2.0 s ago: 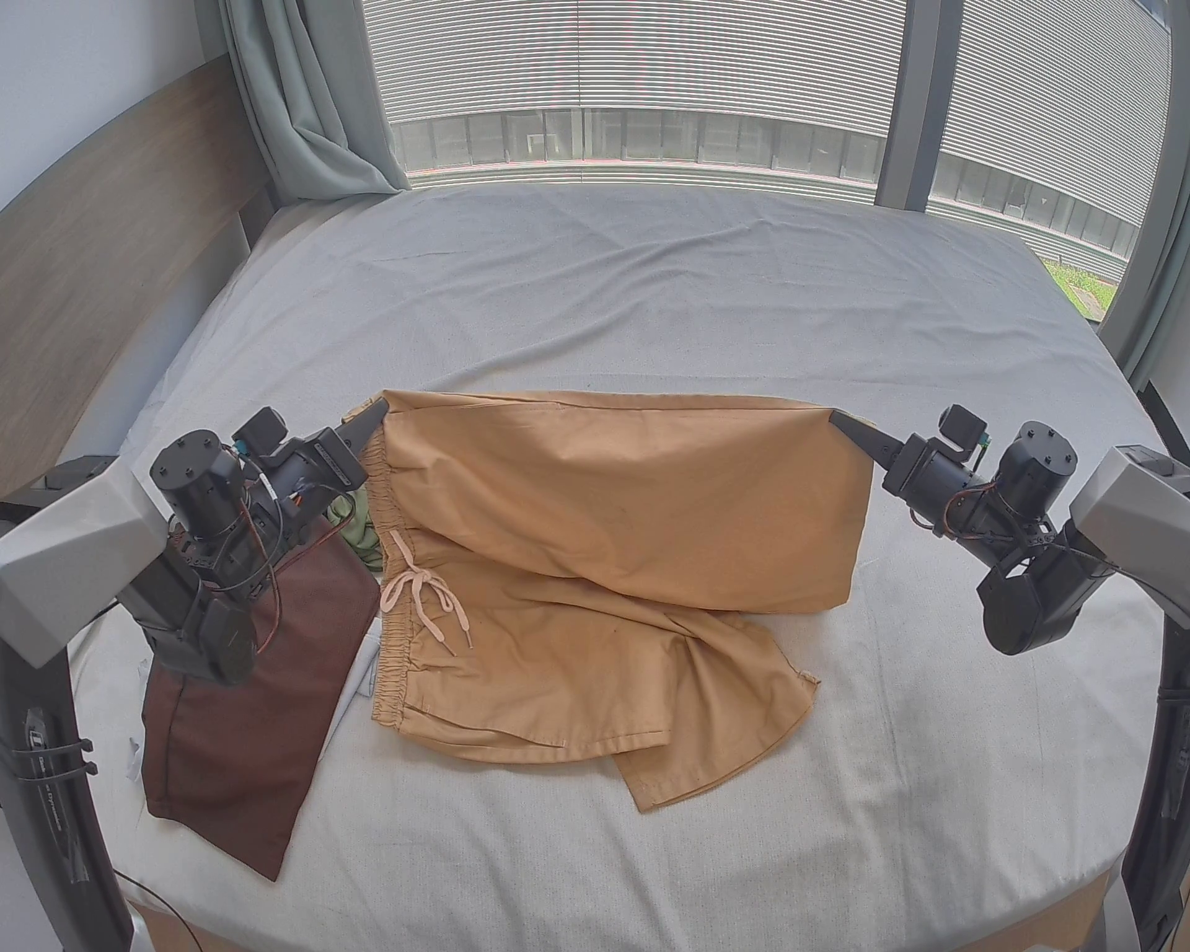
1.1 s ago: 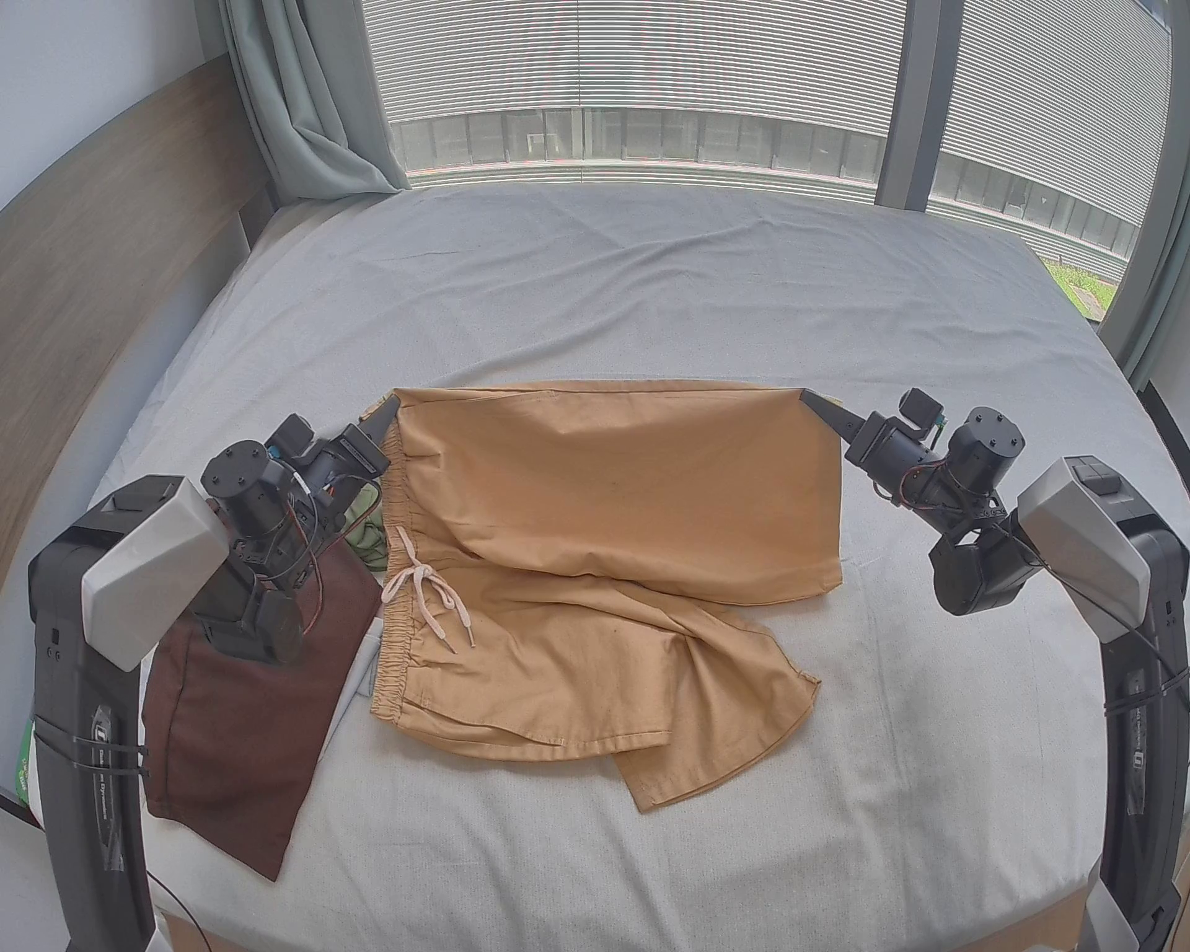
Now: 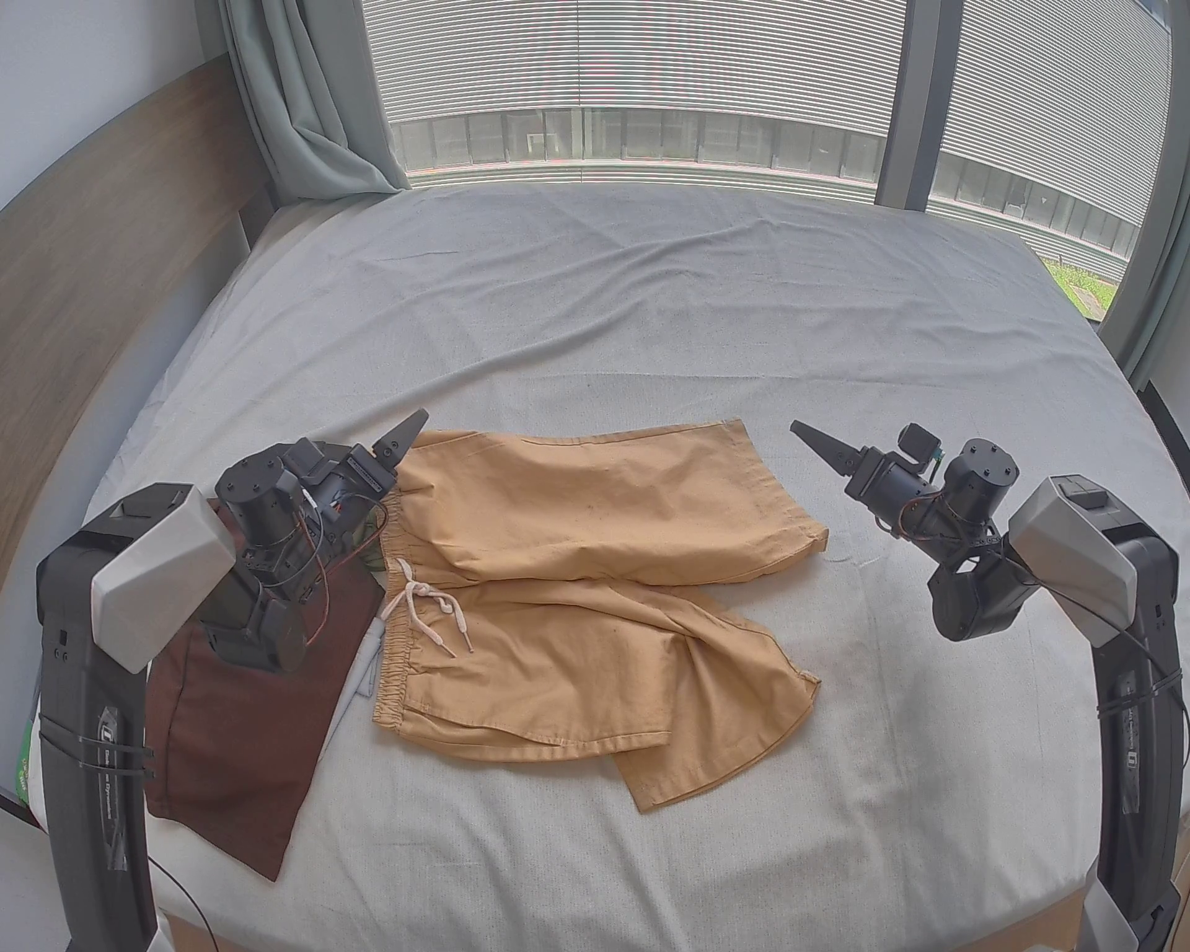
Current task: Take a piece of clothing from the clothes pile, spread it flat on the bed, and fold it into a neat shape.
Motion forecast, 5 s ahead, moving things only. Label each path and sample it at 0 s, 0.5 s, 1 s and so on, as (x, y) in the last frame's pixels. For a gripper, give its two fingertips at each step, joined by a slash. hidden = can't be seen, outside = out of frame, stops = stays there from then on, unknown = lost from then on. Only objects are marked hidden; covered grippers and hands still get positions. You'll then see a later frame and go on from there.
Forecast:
robot's left gripper: (388, 454)/(425, 419) (368, 494)/(404, 457) (324, 507)/(354, 468) (315, 531)/(352, 517) (318, 557)/(357, 550) (321, 565)/(361, 559) (327, 577)/(371, 579) stops
robot's right gripper: (796, 425)/(819, 438) (797, 475)/(825, 484) (804, 497)/(831, 506) (812, 556)/(843, 554) (814, 575)/(846, 573) (810, 590)/(843, 589) (804, 608)/(838, 608) (797, 650)/(833, 651) (789, 685)/(829, 690) (762, 681)/(800, 695) (766, 654)/(805, 671)

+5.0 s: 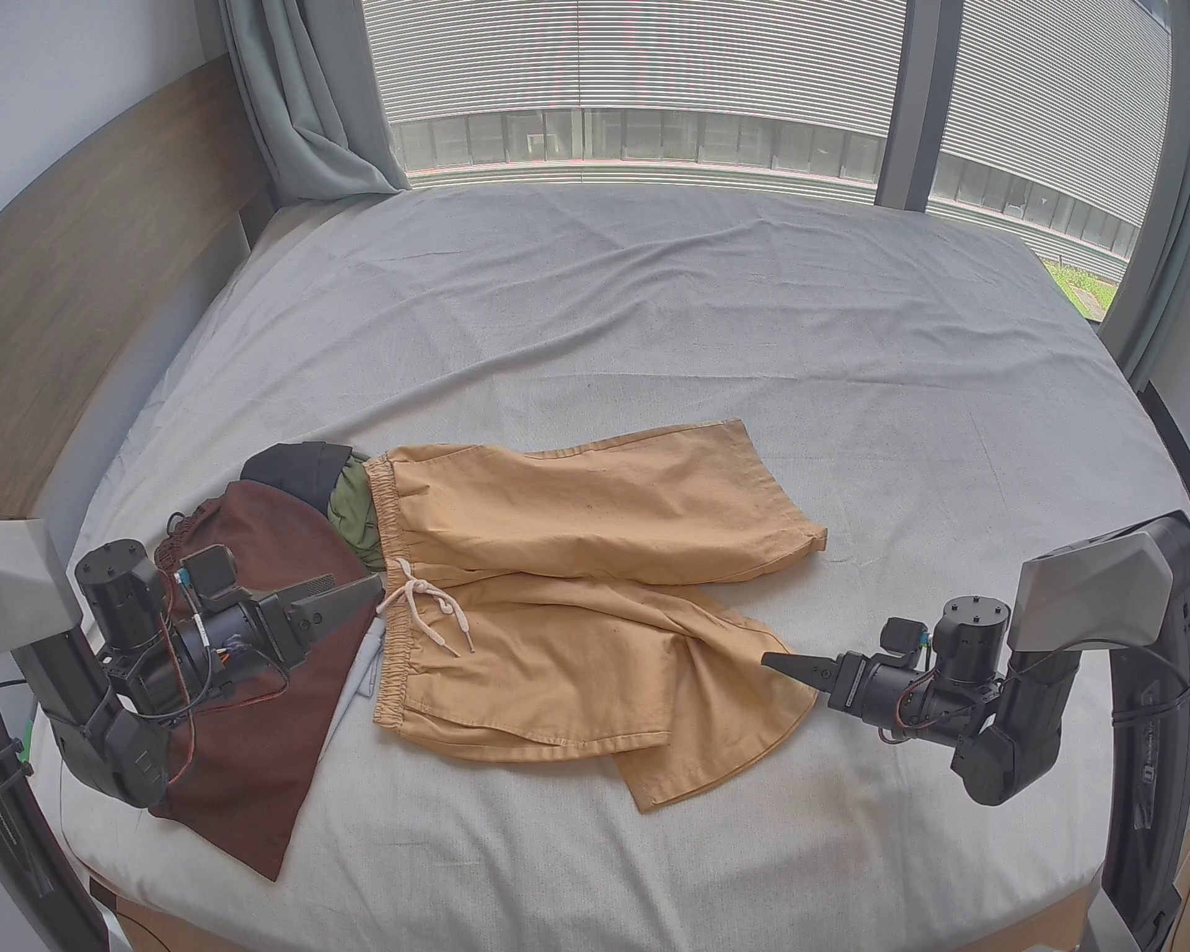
robot's right gripper: (766, 654)/(805, 671) (790, 658)/(792, 659) (818, 597)/(819, 599) (824, 561)/(826, 562) (823, 538)/(825, 539) (815, 537)/(817, 538) (800, 547)/(841, 556) (799, 619)/(844, 622) (783, 706)/(831, 697) (763, 751)/(810, 739) (748, 740)/(789, 737)

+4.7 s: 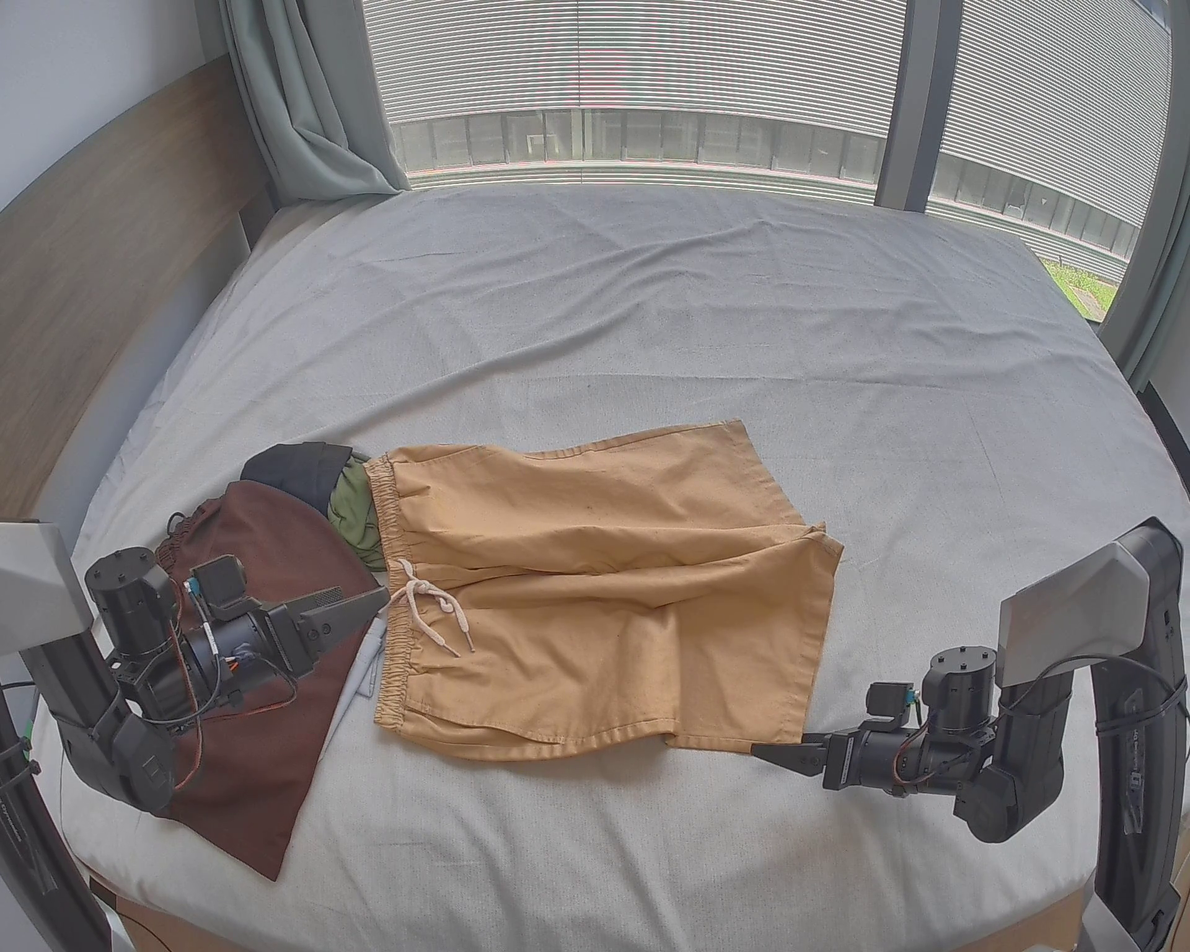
tan drawstring shorts: (599, 593) (599, 593) (602, 595) (606, 597) (606, 597) (606, 597) (606, 597) (606, 597) (606, 597) (608, 610) (609, 623)
robot's left gripper: (341, 594)/(386, 597) (340, 594)/(385, 597) (340, 595)/(385, 597) (344, 609)/(390, 612) (351, 640)/(397, 640) (362, 674)/(409, 676) (371, 698)/(418, 701) (378, 716)/(425, 717) (385, 718)/(431, 714) (404, 721)/(408, 721) (388, 734)/(391, 734)
robot's right gripper: (755, 747)/(801, 738) (764, 737)/(776, 736) (788, 739)/(791, 739) (824, 734)/(827, 733) (821, 733)/(824, 733) (821, 733)/(823, 732) (821, 733)/(823, 732) (820, 733)/(823, 732) (820, 734)/(823, 733) (821, 738)/(824, 737) (829, 769)/(832, 768)

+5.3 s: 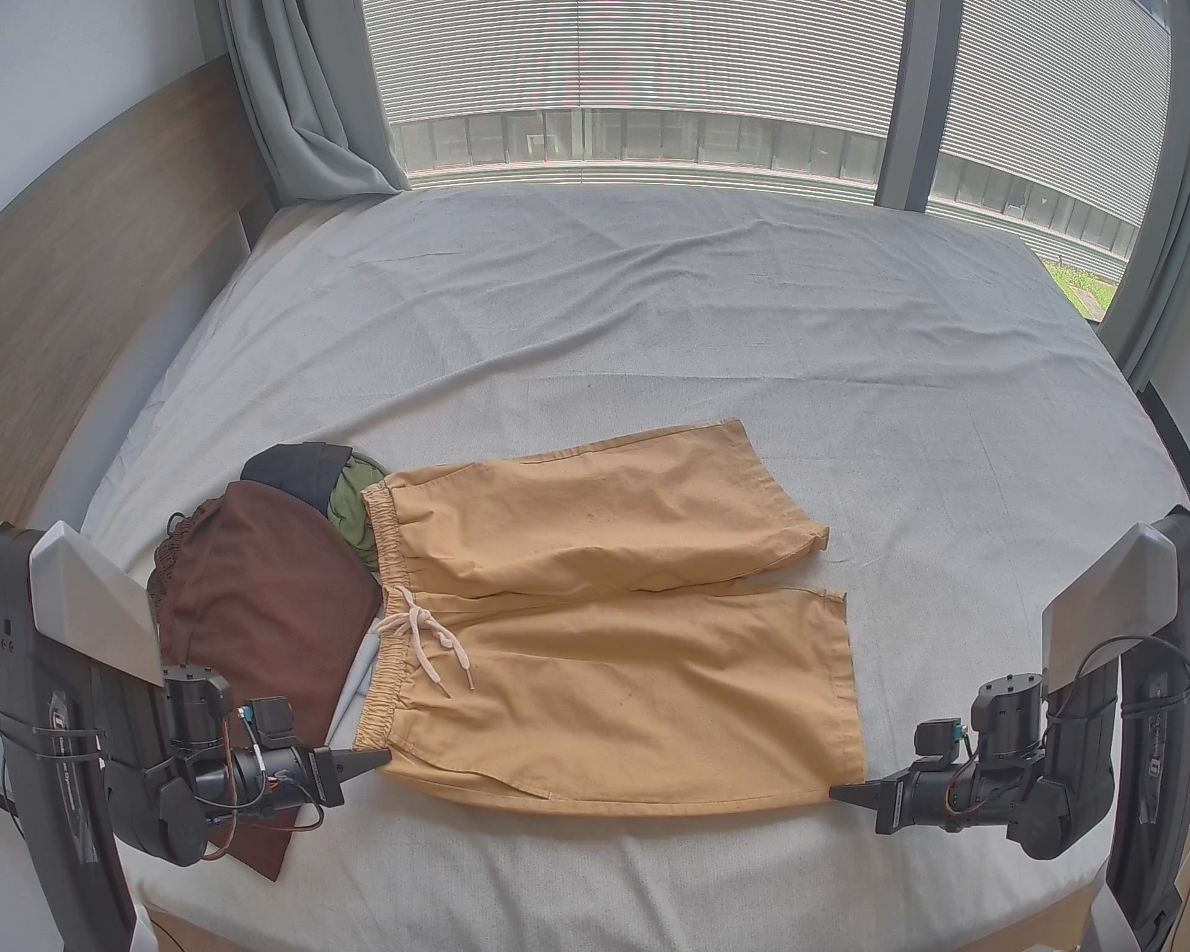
robot's left gripper: (384, 756)/(388, 756) (381, 765)/(384, 766) (362, 760)/(409, 768) (368, 761)/(412, 767) (387, 764)/(391, 764) (387, 765)/(391, 765) (388, 772)/(392, 772) (375, 791)/(379, 792) (374, 785)/(377, 786) (378, 724)/(381, 724) (377, 673)/(381, 673)
robot's right gripper: (833, 789)/(836, 787) (835, 794)/(838, 793) (809, 801)/(859, 780) (808, 798)/(858, 777) (804, 799)/(850, 778) (810, 793)/(841, 779) (827, 790)/(830, 788) (836, 803)/(838, 802) (834, 793)/(837, 791) (832, 727)/(834, 725) (836, 678)/(838, 677)

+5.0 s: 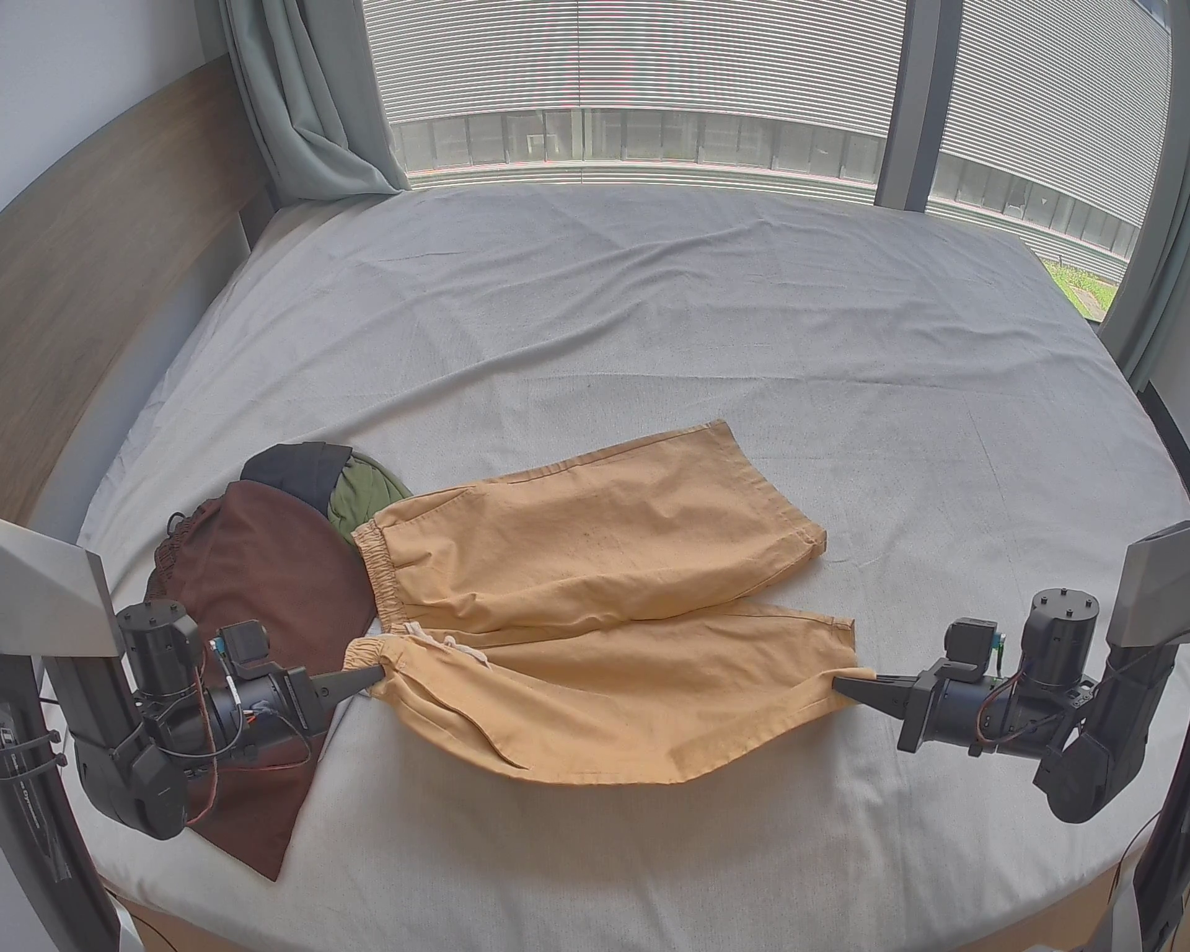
tan drawstring shorts: (608, 615) (607, 607) (607, 598) (606, 589) (606, 578) (606, 575) (606, 554) (610, 545) (605, 539) stops
robot's left gripper: (377, 673)/(381, 673) (372, 646)/(375, 645) (373, 642)/(376, 642) (368, 627)/(372, 626) (367, 619)/(371, 618) (367, 615)/(370, 614) (360, 598)/(364, 597) (353, 571)/(356, 569) (353, 546)/(356, 543) (364, 543)/(368, 540) (371, 531)/(374, 528)
robot's right gripper: (836, 678)/(838, 677) (843, 657)/(846, 656) (837, 667)/(839, 665) (845, 645)/(847, 643) (855, 620)/(857, 619) (857, 610)/(858, 608) (847, 546)/(849, 545) (815, 455)/(817, 455) (787, 414)/(789, 414) (776, 407)/(777, 407) (761, 400)/(762, 400)

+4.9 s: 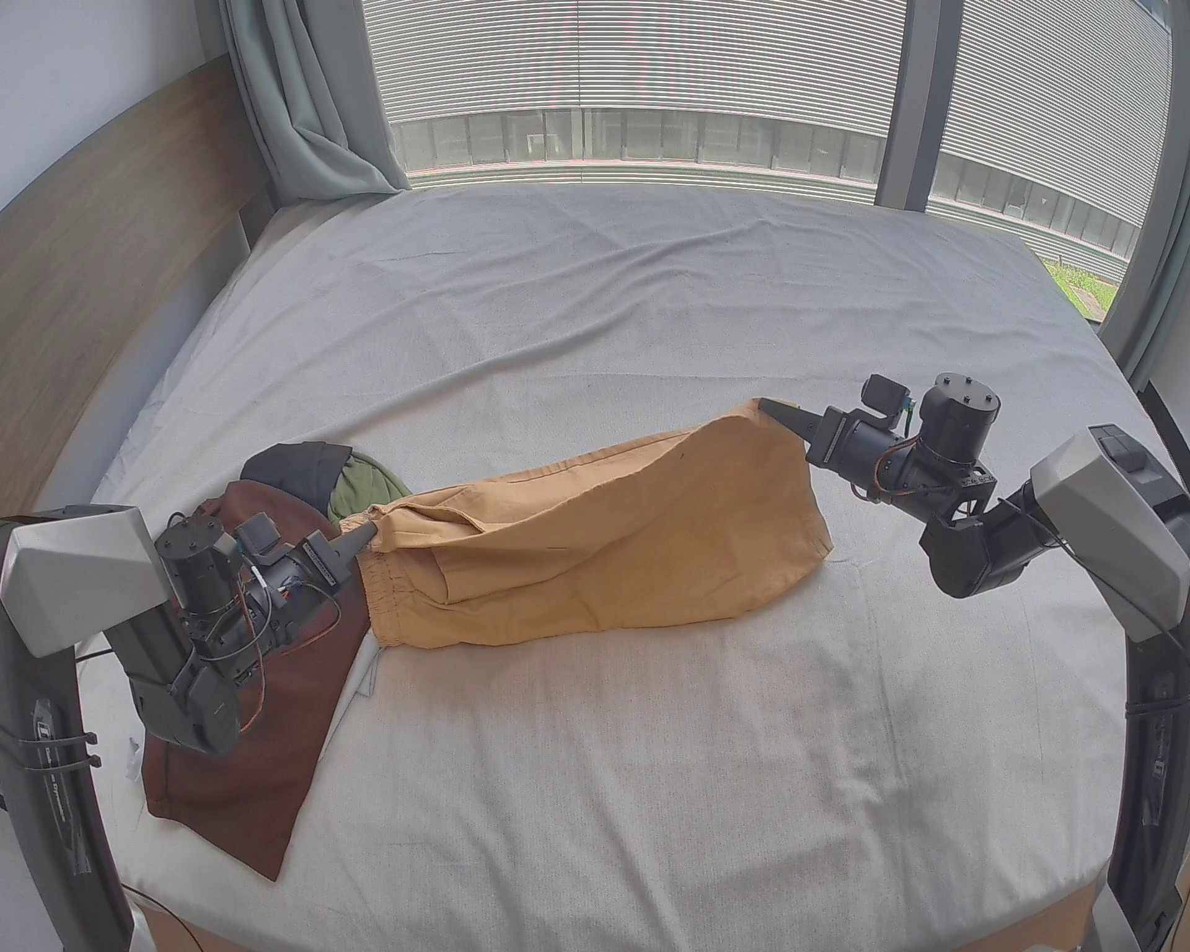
robot's left gripper: (370, 533)/(373, 530) (371, 533)/(374, 530) (343, 542)/(382, 508) (337, 536)/(376, 501) (333, 523)/(372, 488) (348, 524)/(390, 490) (366, 539)/(410, 510) (365, 547)/(418, 537) (354, 549)/(418, 570) (351, 556)/(414, 582) (351, 558)/(414, 584)
robot's right gripper: (764, 401)/(765, 402) (752, 399)/(754, 400) (734, 394)/(769, 405) (724, 404)/(763, 415) (701, 442)/(747, 449) (696, 499)/(745, 504) (707, 535)/(755, 538) (709, 567)/(757, 569) (709, 608)/(757, 610) (696, 592)/(744, 601) (650, 582)/(697, 594)

